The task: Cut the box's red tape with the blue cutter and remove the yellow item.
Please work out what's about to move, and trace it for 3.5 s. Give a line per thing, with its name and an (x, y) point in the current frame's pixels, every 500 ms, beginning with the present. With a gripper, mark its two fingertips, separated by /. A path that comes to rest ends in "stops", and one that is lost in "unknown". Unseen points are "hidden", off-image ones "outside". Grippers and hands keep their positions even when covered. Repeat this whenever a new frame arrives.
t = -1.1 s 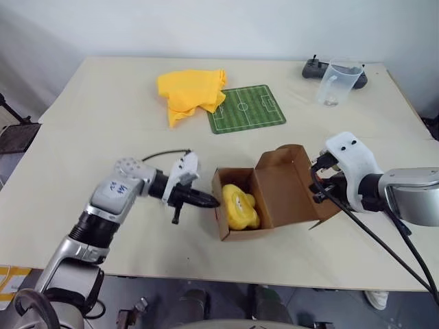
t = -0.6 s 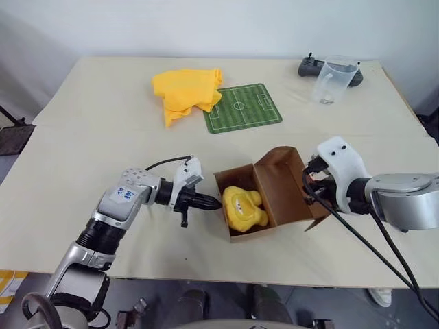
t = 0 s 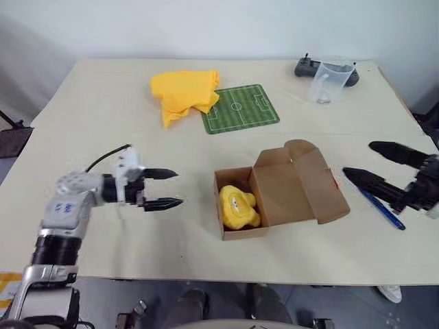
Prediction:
brown cardboard box: (276, 194) (276, 194) (276, 194) (278, 191) (279, 181) (266, 191) (268, 193) (262, 193)
yellow plush toy: (239, 209) (239, 209) (239, 209) (245, 207) (254, 177) (184, 156) (130, 193) (122, 195)
left gripper: (183, 201)/(178, 175) (160, 230)/(155, 201) (246, 215)/(241, 180) (245, 213)/(242, 198) (249, 175)/(248, 167) (178, 159)/(175, 152) (110, 204)/(100, 193) (75, 220)/(64, 206)
right gripper: (342, 169)/(368, 145) (318, 234)/(323, 181) (318, 235)/(327, 183) (321, 242)/(336, 194) (317, 224)/(336, 180) (283, 220)/(296, 175) (281, 235)/(287, 190) (309, 229)/(318, 185)

